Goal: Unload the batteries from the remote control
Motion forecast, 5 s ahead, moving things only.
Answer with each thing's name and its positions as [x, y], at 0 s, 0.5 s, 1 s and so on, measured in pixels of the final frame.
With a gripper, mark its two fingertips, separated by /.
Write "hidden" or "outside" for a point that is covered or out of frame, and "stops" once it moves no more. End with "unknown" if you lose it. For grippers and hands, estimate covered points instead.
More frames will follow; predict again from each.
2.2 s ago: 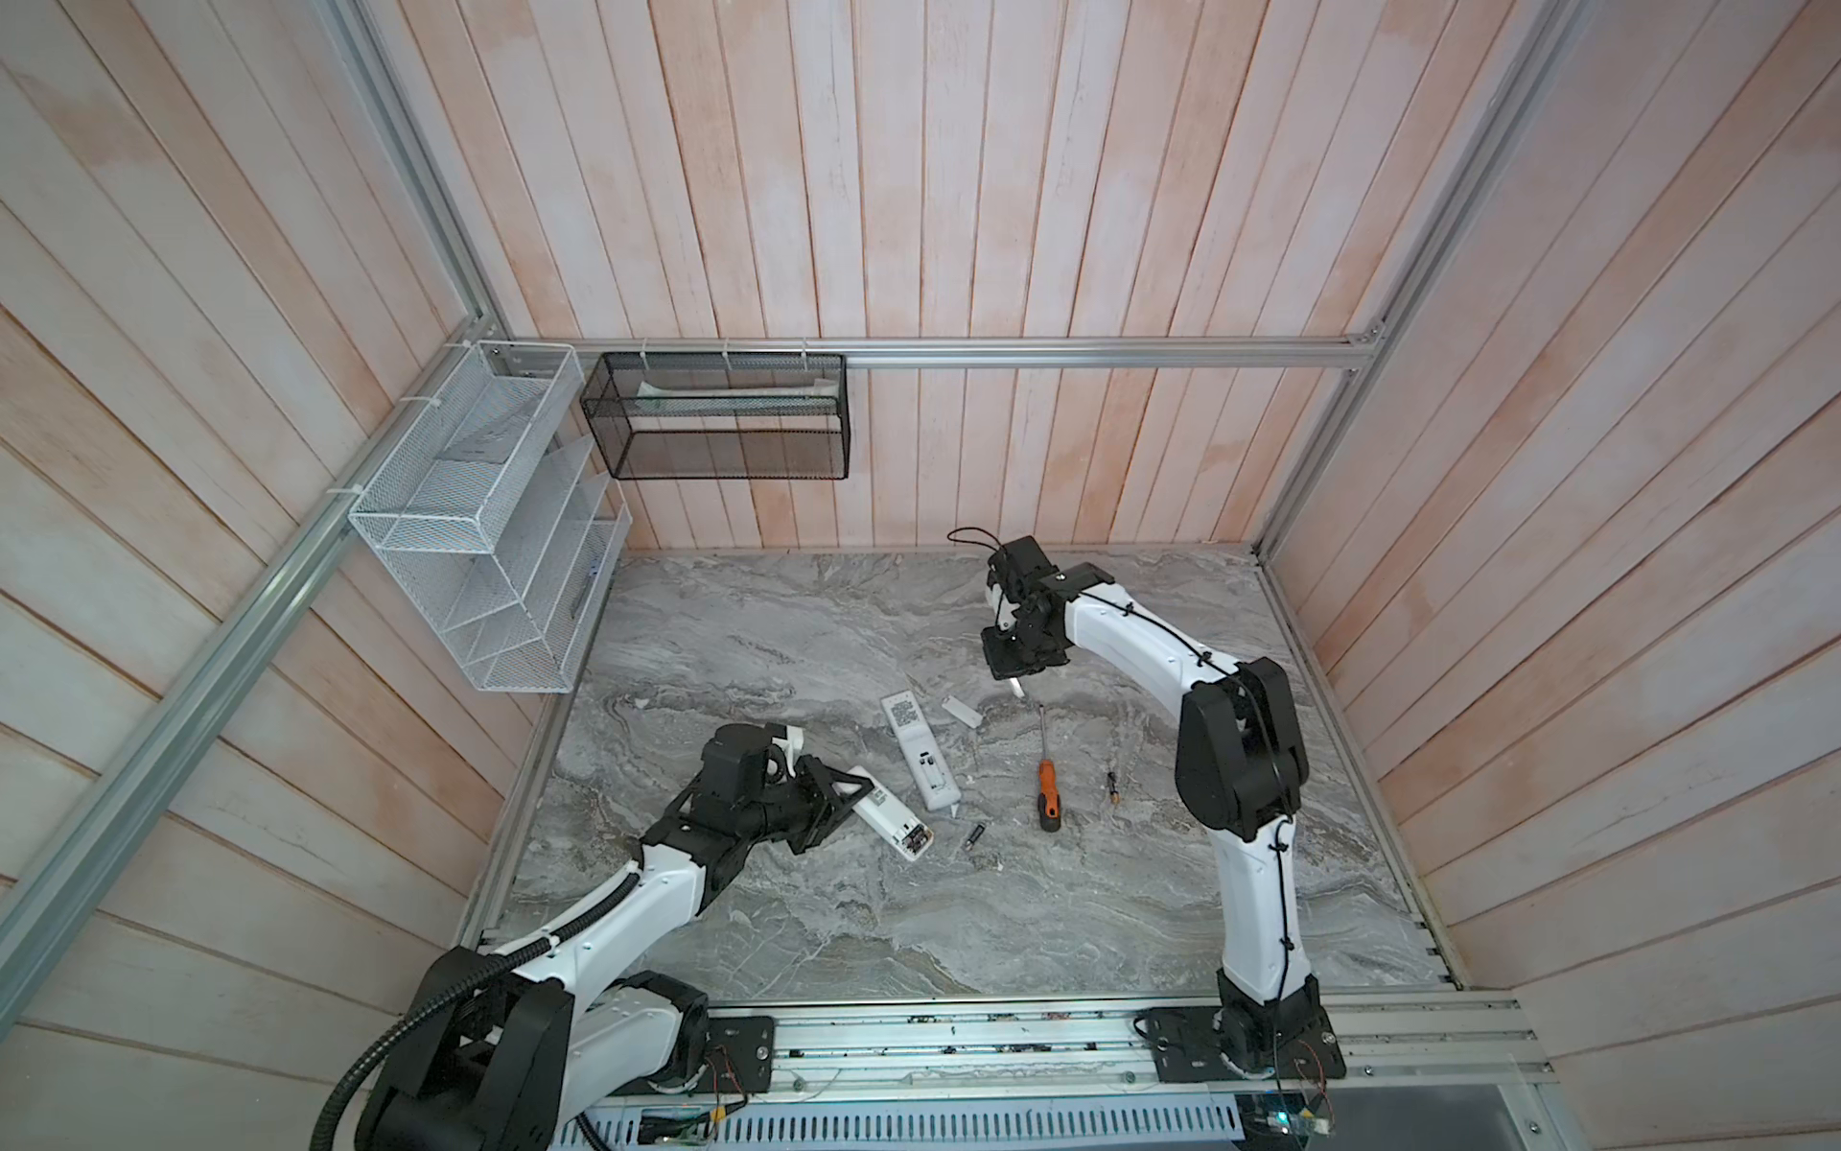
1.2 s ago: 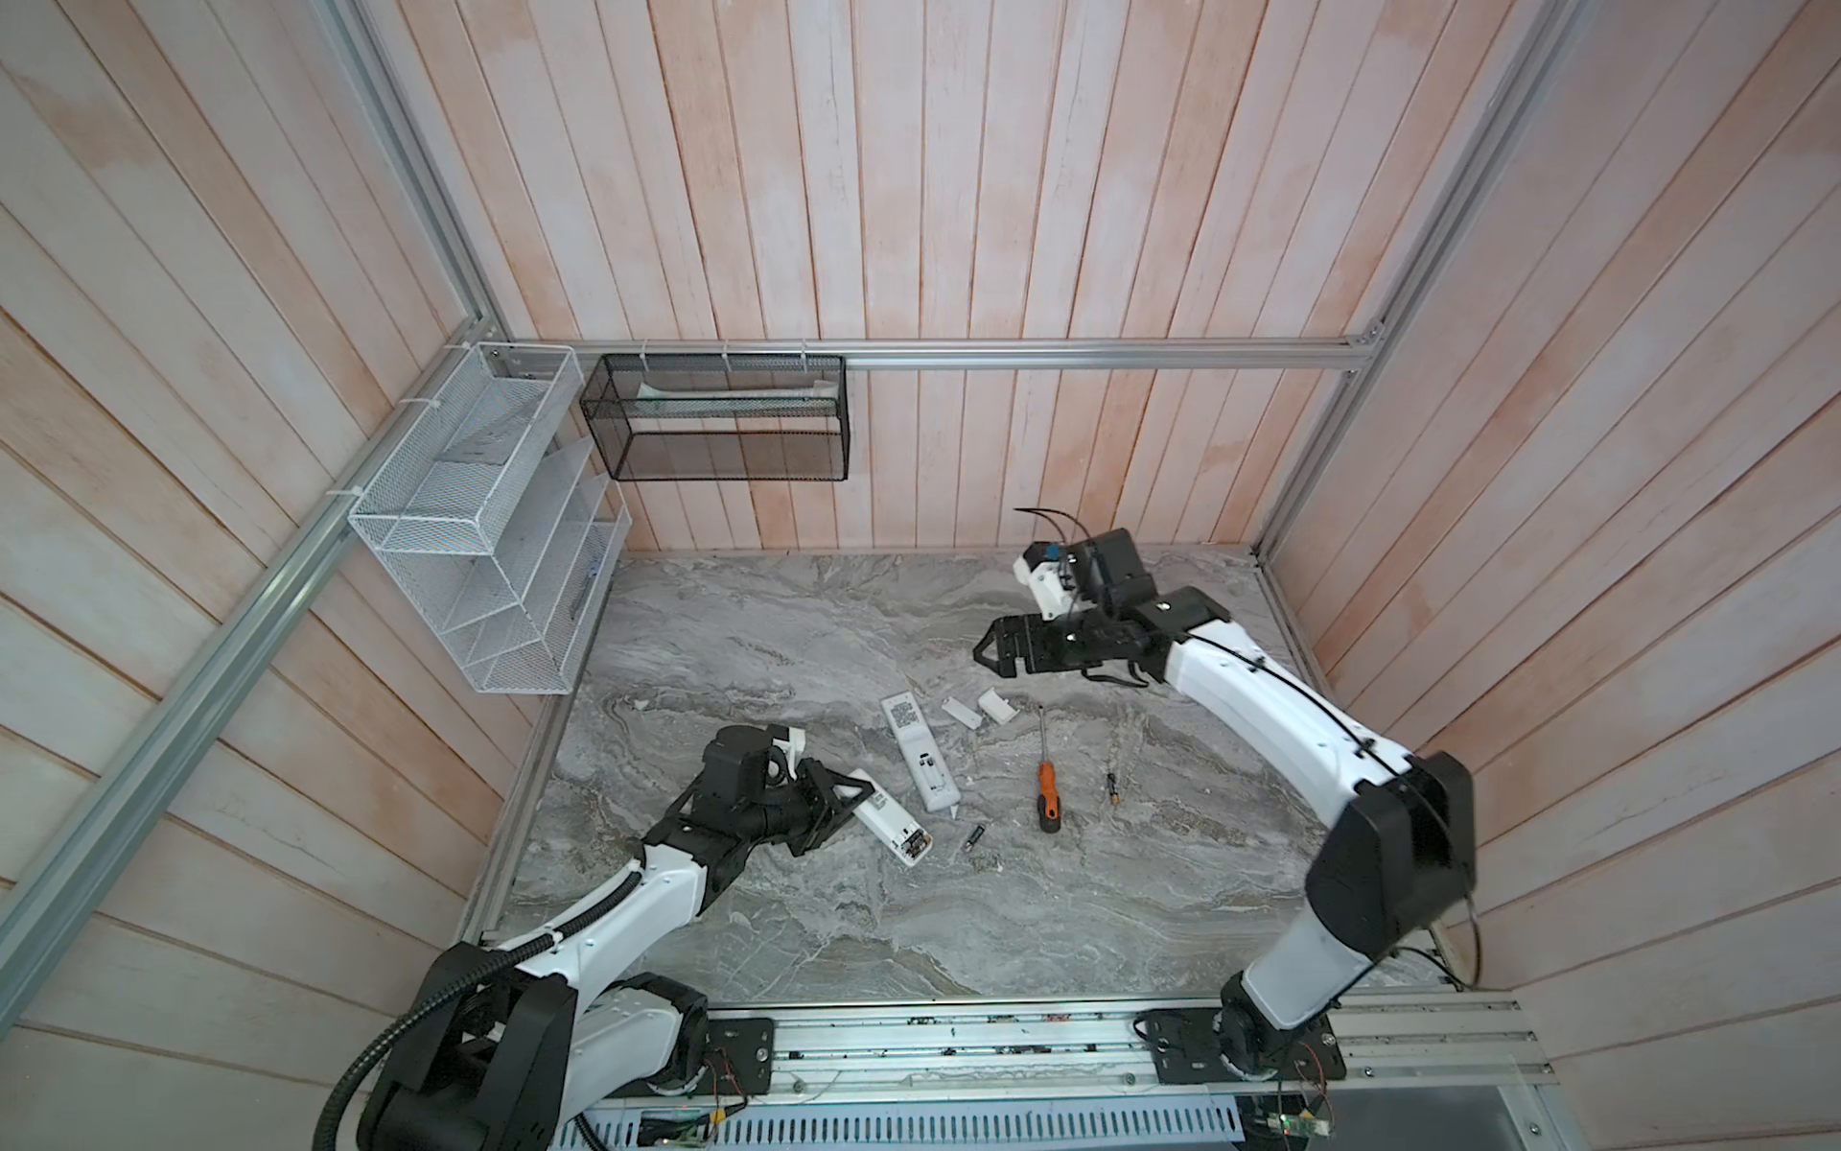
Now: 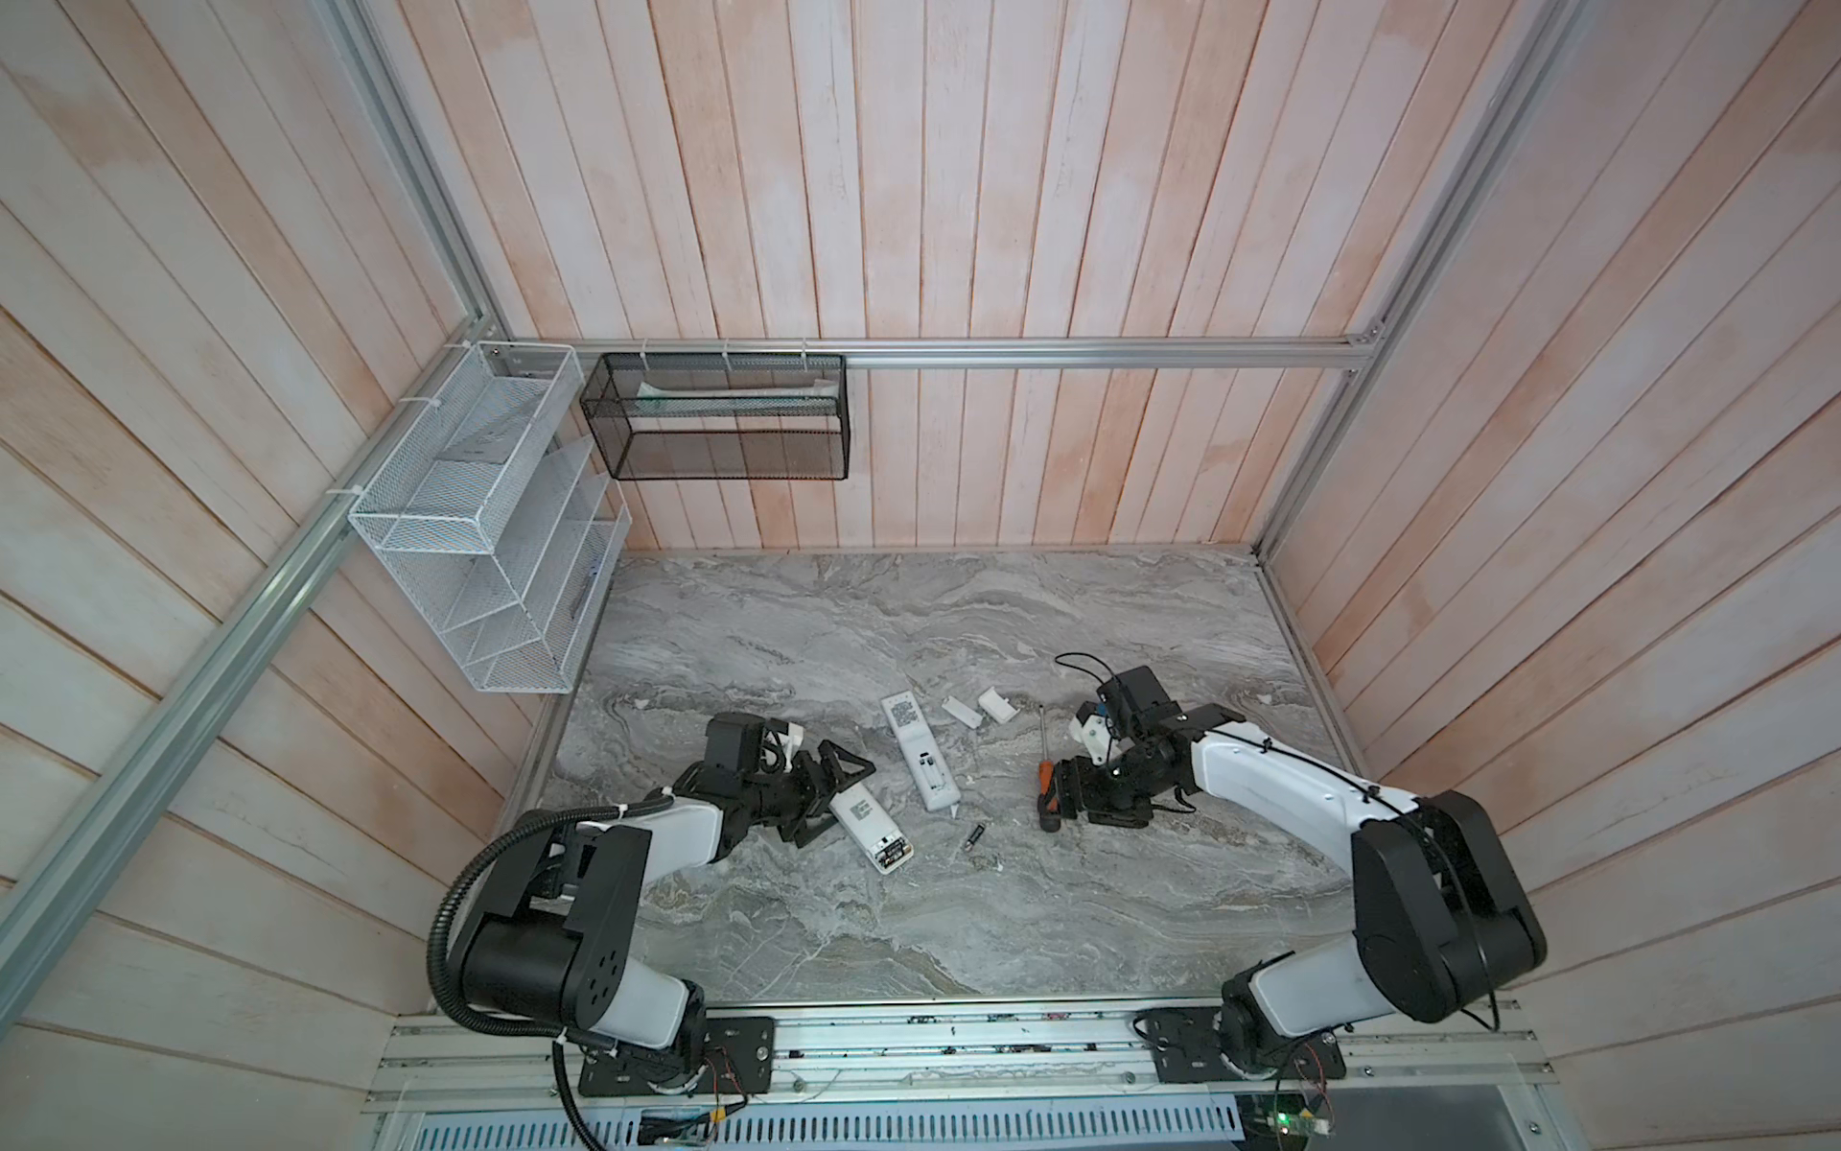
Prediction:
orange and black screwdriver: [1047, 780] [1047, 780] [1047, 777] [995, 736] [942, 736] [916, 742] [910, 738] [914, 734] [912, 726] stops
robot's left gripper: [842, 812]/[872, 770] [805, 809]/[847, 761] [809, 781]/[849, 733] [848, 742]/[874, 699] [876, 726]/[894, 687] [887, 712]/[897, 692] [889, 703]/[892, 698] [891, 701]/[891, 700] [889, 706]/[900, 683] [895, 684]/[896, 682] [889, 671]/[890, 668]
robot's right gripper: [1042, 811]/[1087, 819] [1032, 810]/[1067, 809] [1042, 812]/[1061, 811] [1006, 765]/[1021, 764] [946, 779]/[954, 777] [922, 792]/[933, 785] [926, 790]/[938, 782] [929, 785]/[942, 778] [924, 773]/[937, 765] [927, 781]/[939, 772] [961, 706]/[1004, 696]

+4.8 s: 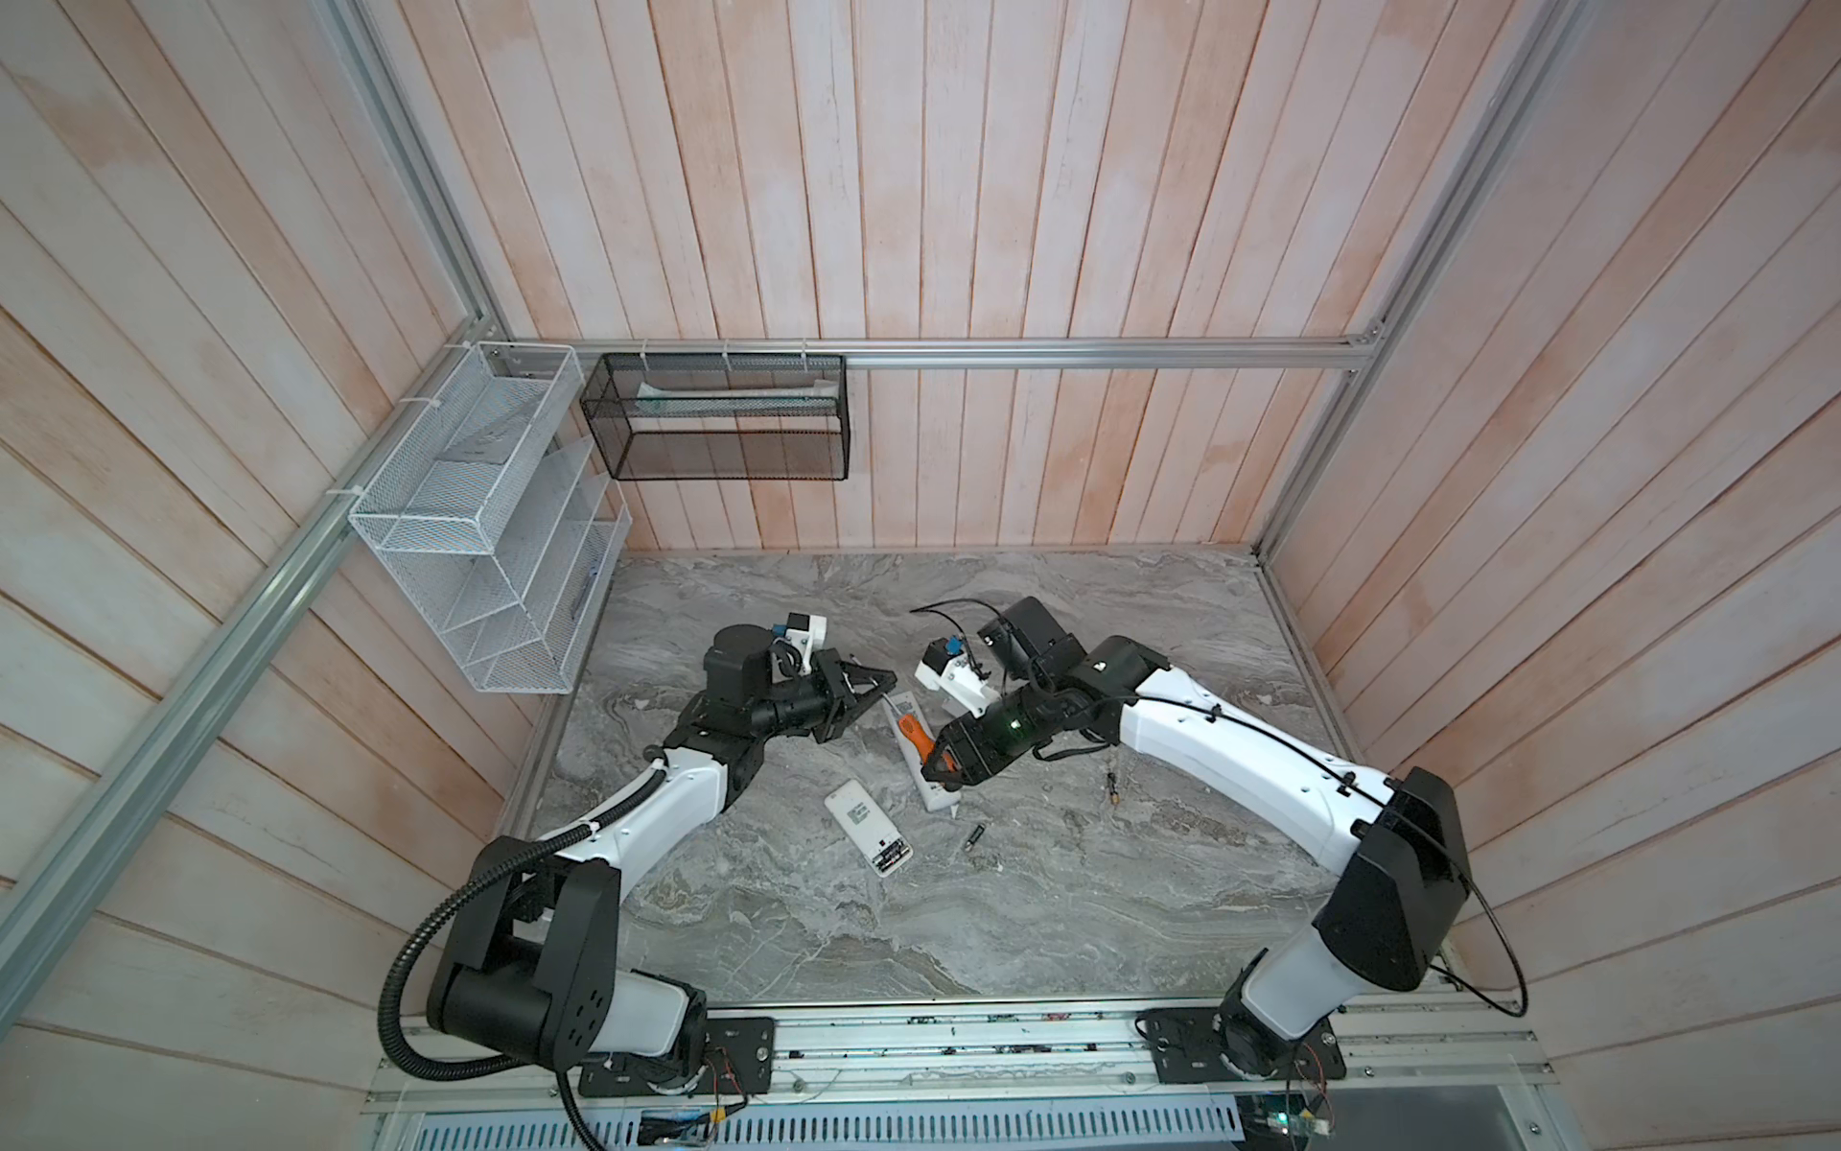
orange and black screwdriver: [912, 725] [918, 711] [932, 685] [932, 685] [934, 687] [946, 691] [975, 769] [963, 813] [944, 843] [960, 811] [975, 797]
small black battery: [892, 849] [892, 849] [892, 849] [892, 849] [892, 849] [892, 849] [892, 849] [893, 848] [895, 846] [887, 805] [886, 803]
small black battery: [883, 857] [883, 857] [883, 857] [883, 857] [883, 857] [883, 857] [883, 857] [884, 856] [886, 855] [894, 814] [895, 811]
robot's left gripper: [893, 680]/[894, 678] [873, 676]/[873, 673] [881, 662]/[880, 660] [885, 664]/[884, 661] [889, 664]/[888, 661] [894, 678]/[892, 658] [828, 729]/[842, 684] [828, 772]/[849, 721] [826, 784]/[847, 732] [825, 790]/[849, 739] [820, 765]/[860, 726]
robot's right gripper: [925, 774]/[946, 760] [978, 671]/[1008, 677] [939, 688]/[962, 696] [937, 692]/[952, 699] [940, 692]/[949, 696] [953, 691]/[961, 696] [992, 756]/[1002, 758] [956, 858]/[965, 855] [950, 838]/[961, 834] [966, 805]/[978, 803] [982, 795]/[993, 791]

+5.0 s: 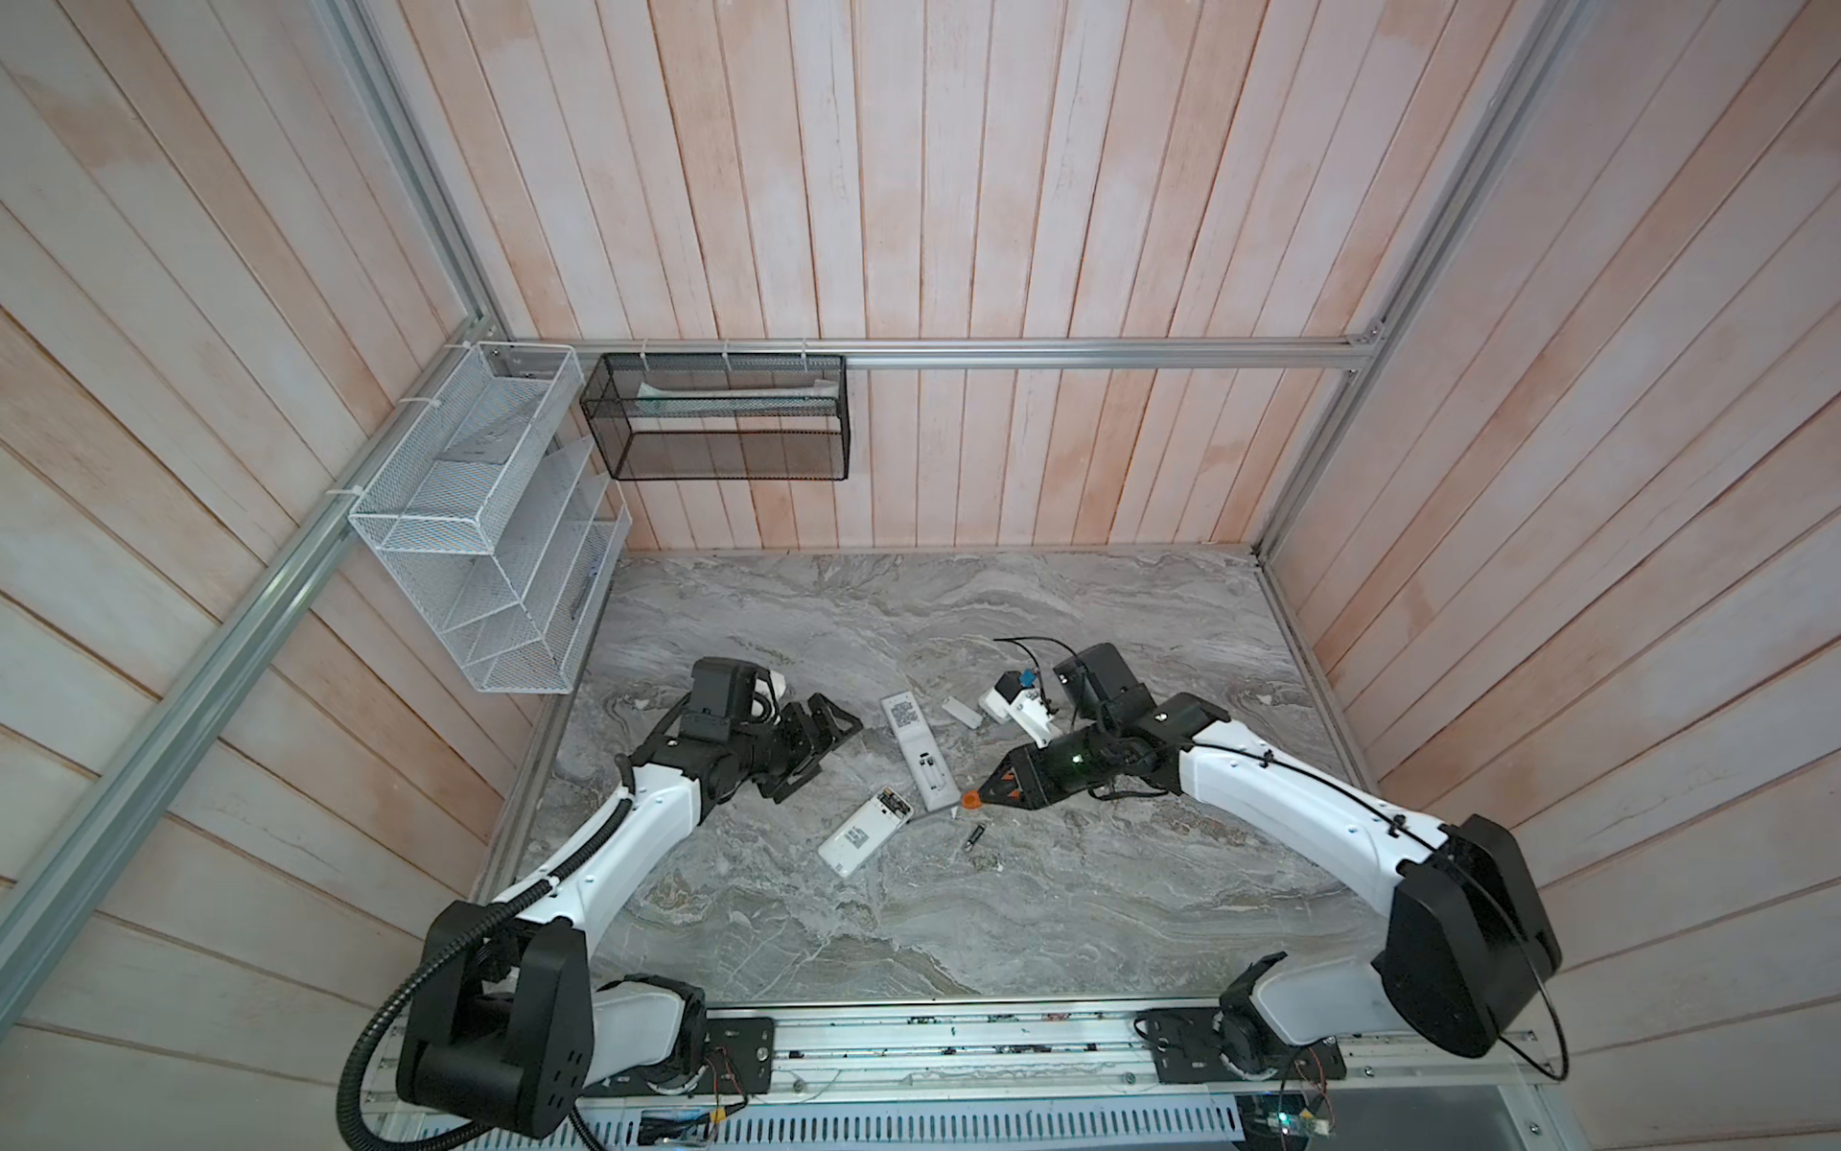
orange and black screwdriver: [975, 797] [1015, 751] [1015, 753] [1015, 757] [1023, 752] [1041, 740] [1060, 727] [1035, 762] [999, 807] stops
small black battery: [886, 803] [886, 803] [886, 803] hidden hidden hidden [923, 826] stops
small black battery: [895, 811] [895, 811] [895, 811] hidden hidden hidden [926, 840] stops
robot's left gripper: [820, 766]/[860, 726] [832, 720]/[892, 739] [849, 773]/[894, 824] [852, 812]/[904, 856] [856, 824]/[885, 851] [870, 824]/[887, 858] [897, 821]/[913, 879] [864, 831]/[881, 889] stops
robot's right gripper: [982, 795]/[993, 791] [1024, 757]/[1035, 750] [1024, 762]/[1034, 753] [1027, 764]/[1036, 755] [1026, 761]/[1036, 752] [1029, 751]/[1040, 743] [1058, 728]/[1070, 722] [1050, 762]/[1061, 754] [1012, 810]/[1017, 795] stops

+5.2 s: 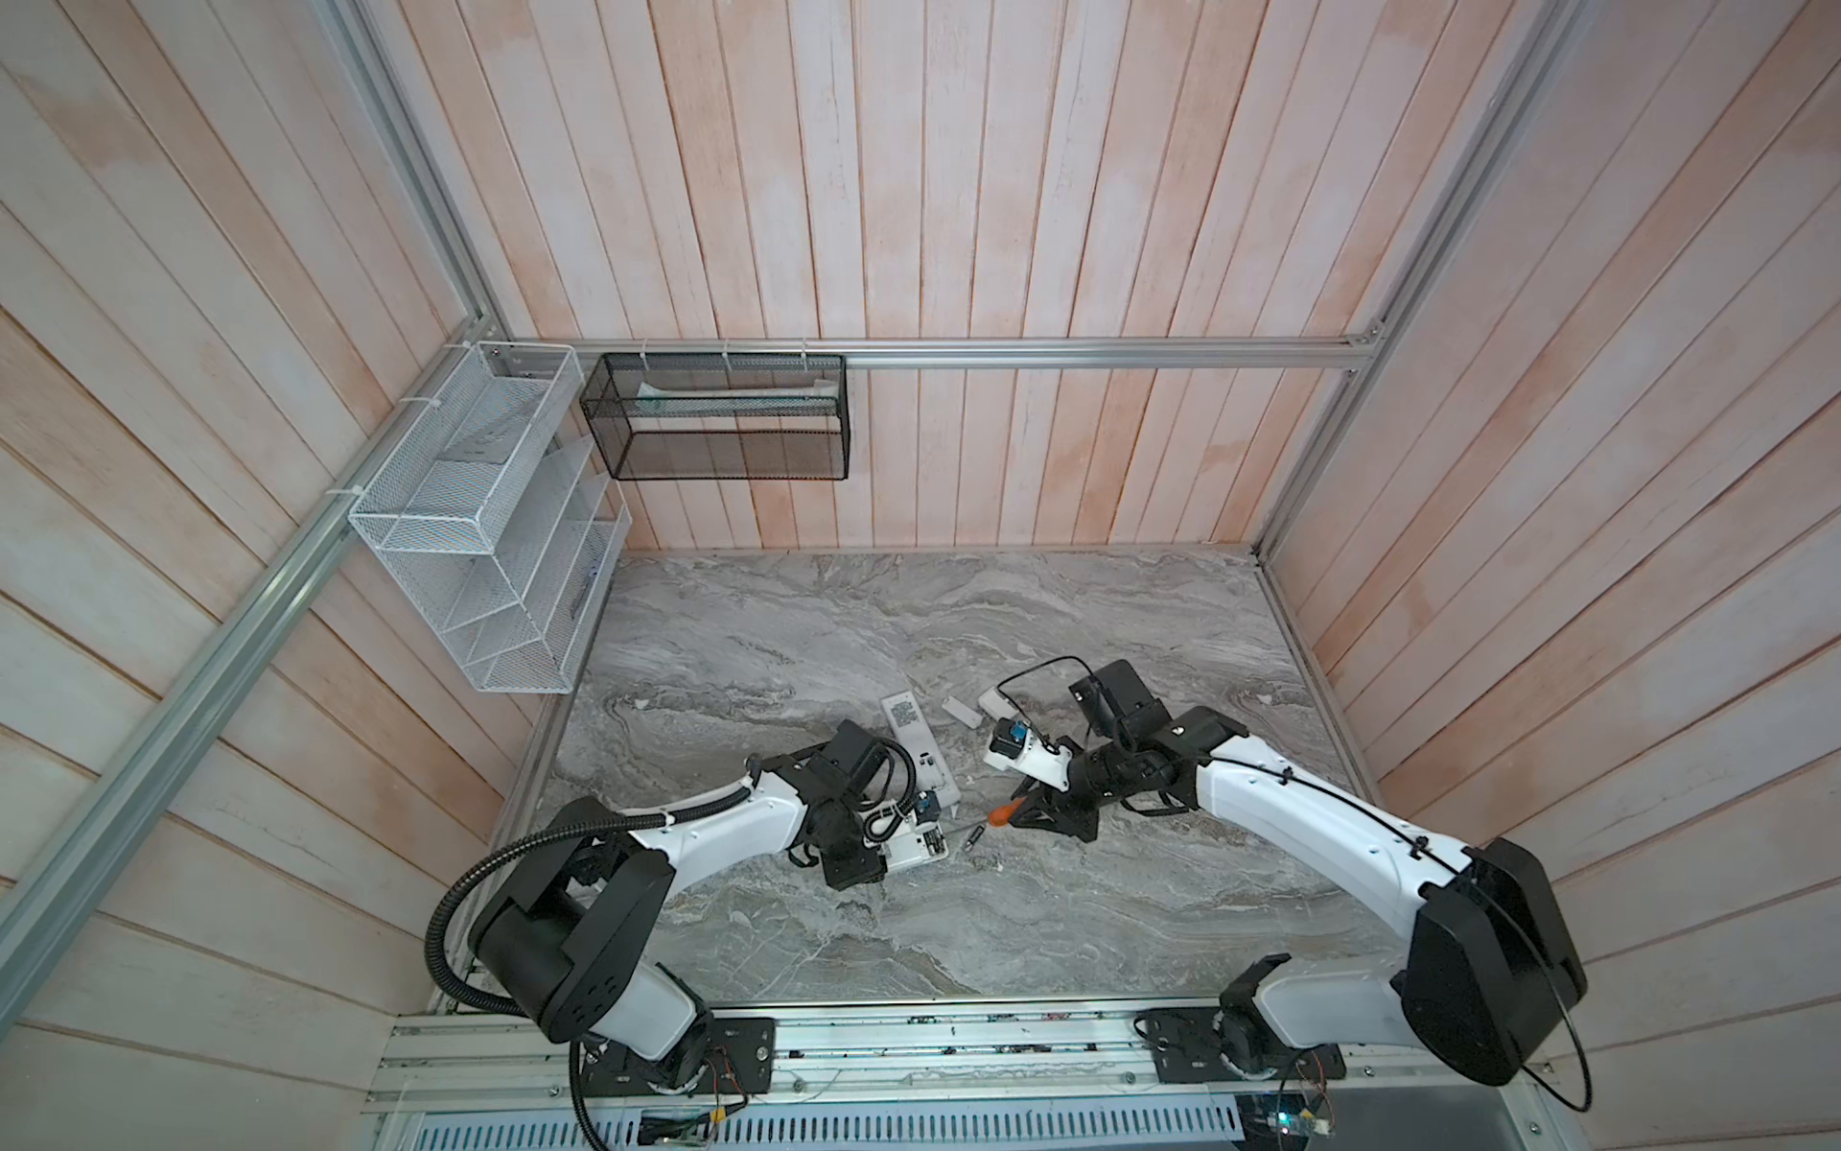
orange and black screwdriver: [998, 814] [995, 817] [995, 820] [995, 809] [992, 809] [987, 811] [984, 819] [984, 818] [1000, 796] [1048, 743] [1077, 759]
small black battery: [932, 849] [932, 849] [935, 846] [926, 840] [926, 840] [926, 840] [929, 843] [966, 960] [1000, 1009] stops
robot's left gripper: [869, 841]/[879, 879] [869, 841]/[879, 879] [870, 841]/[879, 879] [867, 839]/[877, 876] [867, 841]/[877, 878] [867, 842]/[877, 879] [867, 843]/[877, 879] [867, 843]/[876, 880] [868, 834]/[882, 877] [856, 749]/[902, 798] [793, 741]/[851, 737]
robot's right gripper: [1012, 822]/[1015, 805] [1011, 824]/[1013, 808] [1009, 828]/[1011, 811] [1009, 815]/[1012, 799] [1005, 815]/[1008, 799] [1001, 817]/[1003, 802] [1000, 822]/[1003, 808] [995, 822]/[999, 808] [1012, 797]/[1020, 789] [1057, 741]/[1068, 739] [1082, 761]/[1094, 762]

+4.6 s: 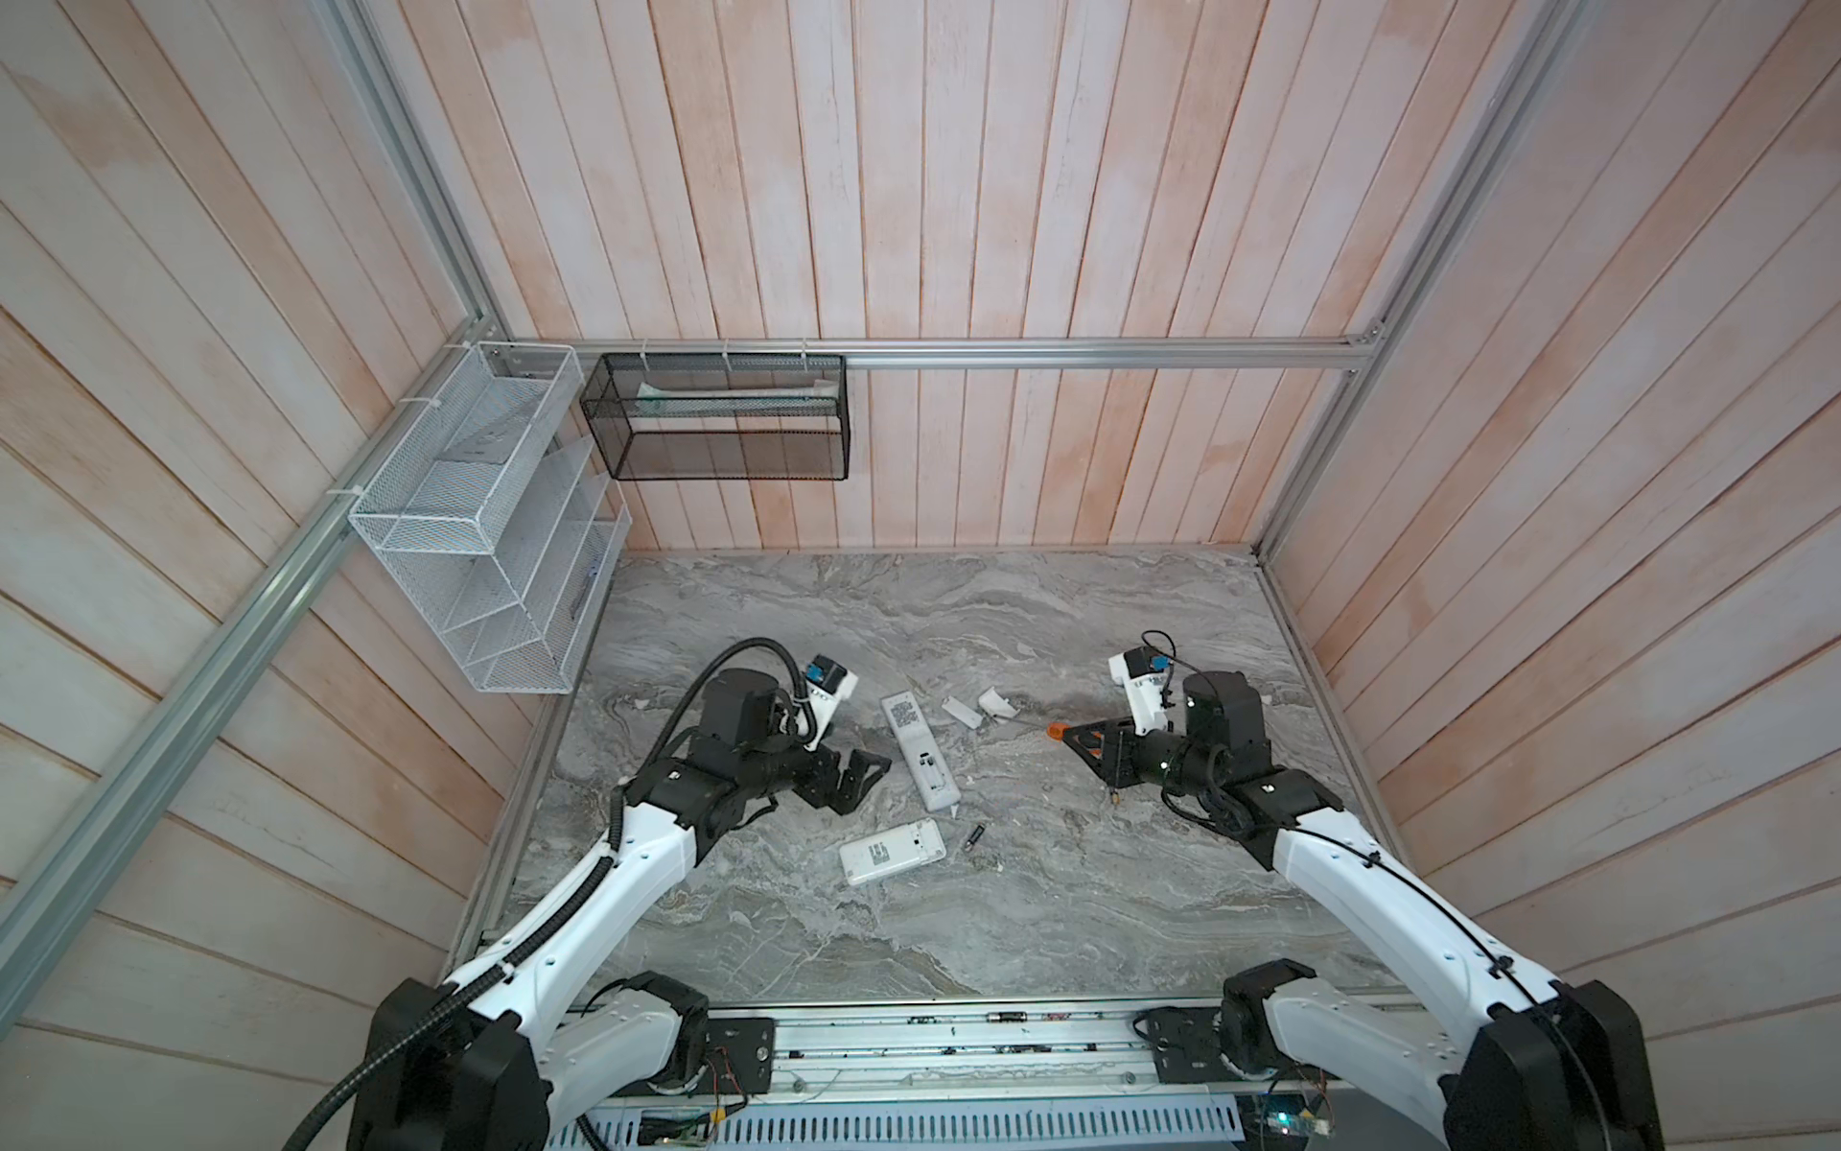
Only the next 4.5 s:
orange and black screwdriver: [1059, 731] [1082, 765] [1059, 803] [1027, 809] stops
robot's left gripper: [835, 731]/[889, 767] [791, 741]/[848, 735] [788, 749]/[844, 737] [783, 747]/[840, 734] [718, 729]/[785, 714] [656, 725]/[733, 708] [648, 734]/[720, 717] [679, 703]/[748, 699] stops
robot's right gripper: [1065, 734]/[1077, 733] [1081, 764]/[1094, 765] [1071, 775]/[1093, 778] [1070, 736]/[1098, 736] [1163, 675]/[1213, 686] [1162, 681]/[1214, 688] [1157, 682]/[1209, 679] [1164, 695]/[1215, 692] [1166, 693]/[1233, 693] [1171, 691]/[1240, 695]

